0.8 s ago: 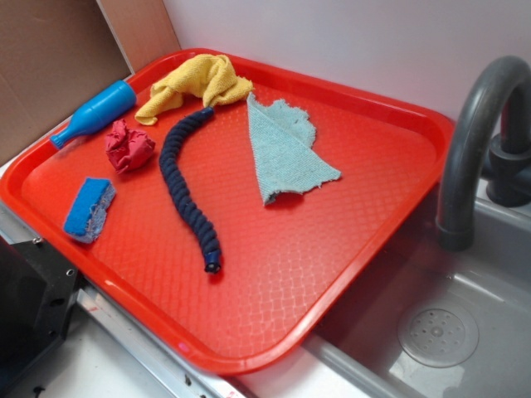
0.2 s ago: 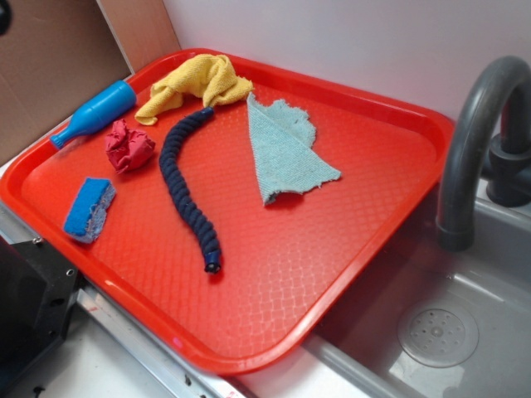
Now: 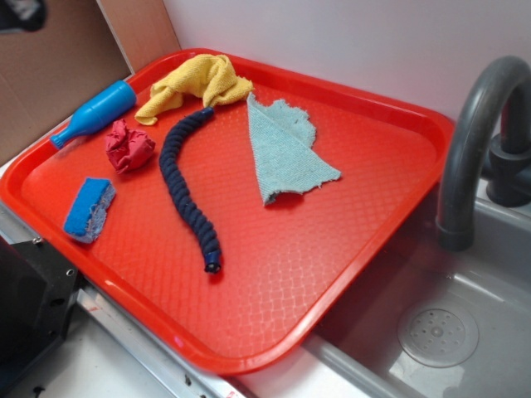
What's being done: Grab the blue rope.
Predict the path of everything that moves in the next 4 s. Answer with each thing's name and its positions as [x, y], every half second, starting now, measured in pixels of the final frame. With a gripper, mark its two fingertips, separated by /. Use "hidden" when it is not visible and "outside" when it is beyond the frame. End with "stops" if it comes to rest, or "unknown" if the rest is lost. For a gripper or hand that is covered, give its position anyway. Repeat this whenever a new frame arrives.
dark blue rope: [178, 187] [178, 187] [178, 187] [178, 188] [178, 189] [173, 189] [156, 163] [124, 88] [104, 37]
robot's right gripper: outside/[31, 23] [55, 79]/[126, 42] [124, 159]/[189, 127] [158, 203]/[218, 175] [176, 220]/[228, 194] [179, 226]/[212, 211] [158, 184]/[181, 172] [128, 70]/[154, 63] [91, 20]/[114, 14]

